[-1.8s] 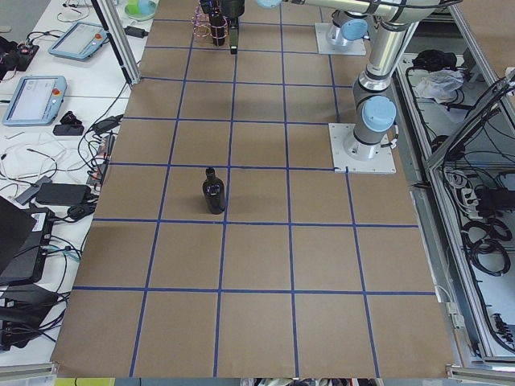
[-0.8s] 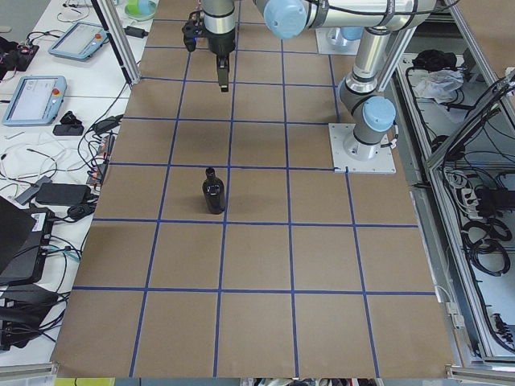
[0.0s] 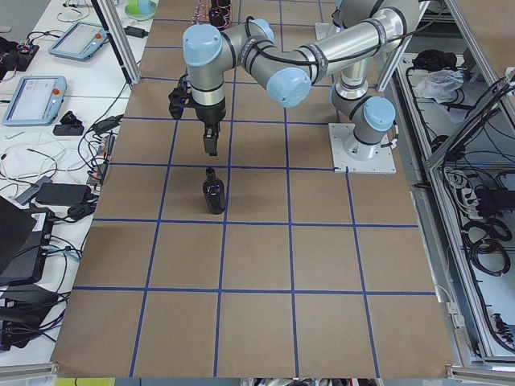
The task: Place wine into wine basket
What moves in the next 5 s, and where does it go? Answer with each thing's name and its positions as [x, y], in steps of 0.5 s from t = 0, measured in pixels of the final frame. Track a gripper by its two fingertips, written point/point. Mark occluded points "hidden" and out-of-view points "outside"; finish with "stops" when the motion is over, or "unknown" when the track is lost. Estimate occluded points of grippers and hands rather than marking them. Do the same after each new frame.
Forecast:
dark wine bottle: [214, 193] [214, 193] [214, 193] [214, 193] [214, 193] [214, 193] [214, 193] [214, 193] [214, 193] [215, 186] [216, 176]
robot's left gripper: [213, 157]/[216, 134] [204, 178]/[207, 154] [201, 176]/[203, 153] [204, 182]/[205, 160] [207, 184]/[209, 166] [209, 186]/[210, 168] [210, 185]/[211, 169] [213, 183]/[213, 171] stops

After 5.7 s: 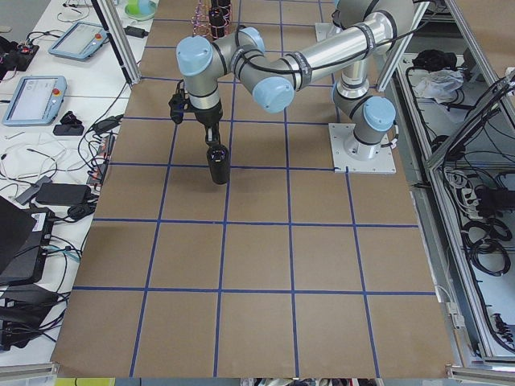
dark wine bottle: [218, 162] [236, 132] [253, 103] [265, 88] [272, 87] [275, 87] [276, 89] [277, 91] [276, 93] stops
robot's left gripper: [216, 148]/[216, 139] [235, 95]/[233, 88] [257, 74]/[254, 69] [271, 65]/[267, 61] [275, 67]/[271, 63] [277, 68]/[273, 64] [278, 71]/[275, 67] [278, 73]/[275, 68] [276, 74]/[273, 69] stops

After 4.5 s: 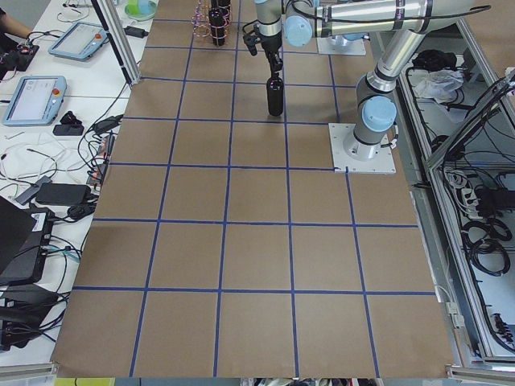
robot's left gripper: [276, 76]/[273, 71] [277, 77]/[275, 72] [278, 78]/[275, 73] [280, 79]/[276, 72] [275, 75]/[270, 67] [256, 73]/[252, 59] [242, 96]/[242, 78] [243, 124]/[244, 103] [247, 135]/[247, 113] stops
robot's right gripper: outside outside outside outside outside outside outside outside [264, 14]/[261, 0] [279, 41]/[276, 27] [283, 63]/[280, 48]

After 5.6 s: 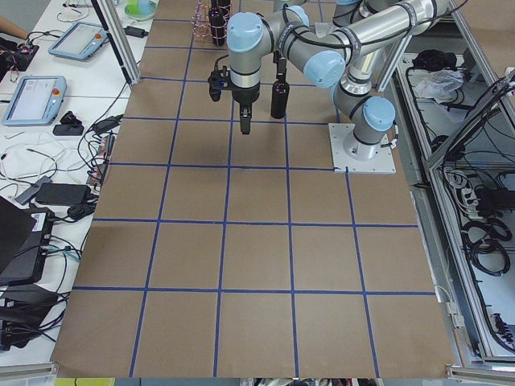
robot's right gripper: [276, 78]/[274, 63] [275, 81]/[272, 66] [273, 81]/[270, 68] [273, 82]/[271, 70] [274, 83]/[272, 73] [275, 82]/[274, 76] [275, 80]/[275, 80] [274, 81]/[273, 76] [277, 82]/[275, 71] stops

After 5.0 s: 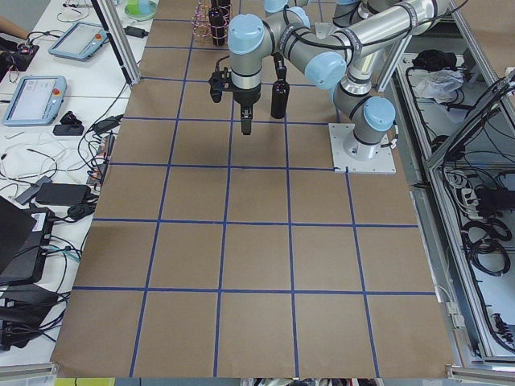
dark wine bottle: [280, 96] [281, 96] [282, 96] [281, 96] [280, 96] [280, 96] [280, 96] [280, 96] [278, 96] [268, 62] [259, 31]
robot's right gripper: [279, 82]/[277, 73] [278, 82]/[277, 75] [278, 80]/[278, 79] [276, 79]/[276, 79] [275, 80]/[274, 75] [278, 81]/[277, 71] [282, 82]/[280, 73] [282, 82]/[281, 77] [279, 79]/[278, 74] [268, 51]/[267, 46] [255, 20]/[255, 15]

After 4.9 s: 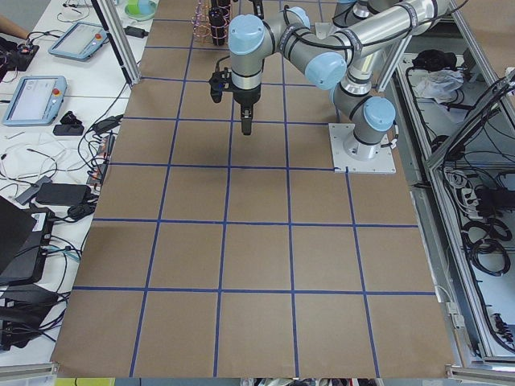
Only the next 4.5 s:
dark wine bottle: [261, 35] [254, 20] [248, 6] hidden hidden hidden hidden hidden hidden hidden
robot's left gripper: [247, 134]/[247, 111] [247, 134]/[247, 111] [246, 129]/[246, 107] [244, 88]/[240, 69] [242, 66]/[239, 50] [234, 58]/[233, 42] [234, 58]/[233, 41] [235, 57]/[234, 41] stops
robot's right gripper: [259, 29]/[258, 25] outside outside outside outside outside outside outside outside outside

